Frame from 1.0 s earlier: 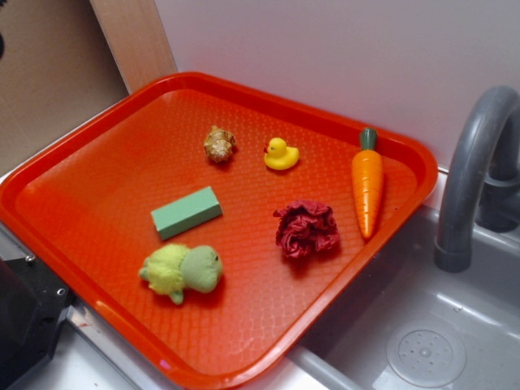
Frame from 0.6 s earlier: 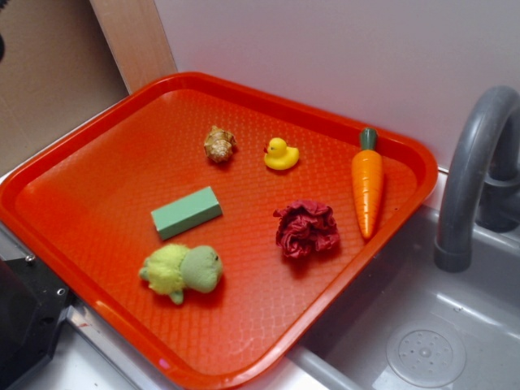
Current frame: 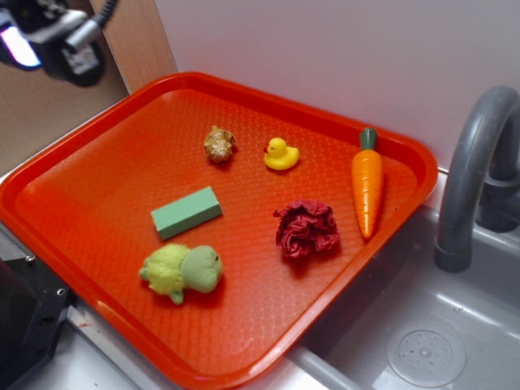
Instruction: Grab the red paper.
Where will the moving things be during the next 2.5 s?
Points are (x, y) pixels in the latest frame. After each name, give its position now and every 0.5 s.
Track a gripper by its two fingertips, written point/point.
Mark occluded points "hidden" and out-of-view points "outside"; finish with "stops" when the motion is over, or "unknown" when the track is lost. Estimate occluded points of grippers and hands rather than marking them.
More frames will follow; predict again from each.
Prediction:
crumpled red paper: (306, 228) (306, 228) (306, 228) (300, 225) (271, 209) (246, 148)
robot's right gripper: (44, 60)/(82, 74) (180, 126)/(235, 147) (249, 191)/(311, 217) (280, 211)/(342, 239) (276, 216)/(319, 238) (233, 133)/(263, 154)

